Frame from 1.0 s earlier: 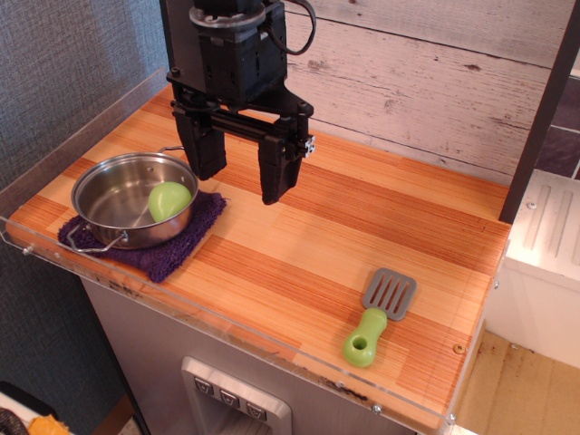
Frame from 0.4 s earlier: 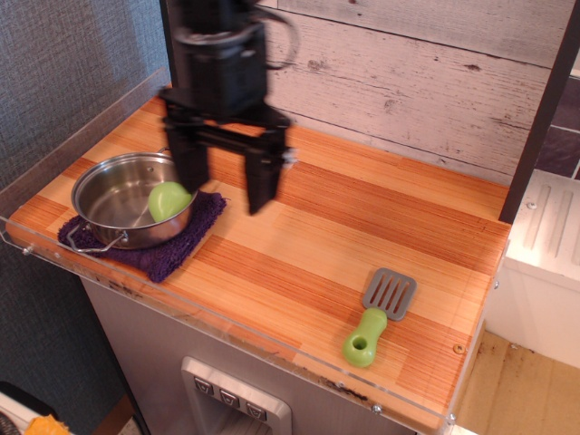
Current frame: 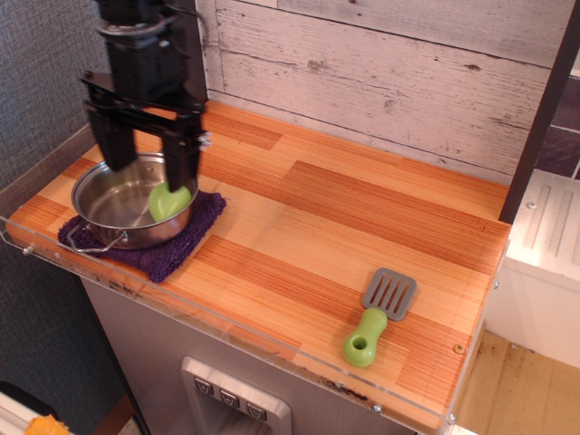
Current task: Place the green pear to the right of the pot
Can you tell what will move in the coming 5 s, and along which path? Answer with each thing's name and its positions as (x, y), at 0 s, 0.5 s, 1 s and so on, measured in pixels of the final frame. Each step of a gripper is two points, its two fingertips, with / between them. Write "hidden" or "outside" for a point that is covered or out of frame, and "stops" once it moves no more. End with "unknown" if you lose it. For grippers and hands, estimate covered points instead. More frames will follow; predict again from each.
green pear: (169, 202) (166, 196) (163, 190) (160, 188) (155, 187) (169, 210) (208, 275) (228, 287) (235, 295) stops
black robot gripper: (119, 169)/(179, 191) (113, 189)/(171, 208) (107, 208)/(163, 226) (118, 202)/(172, 220) (126, 203)/(170, 218) (139, 226)/(187, 244) (176, 286)/(225, 312) (194, 298)/(244, 325) (197, 300)/(250, 331) (183, 243)/(243, 272) (176, 194)/(239, 220)

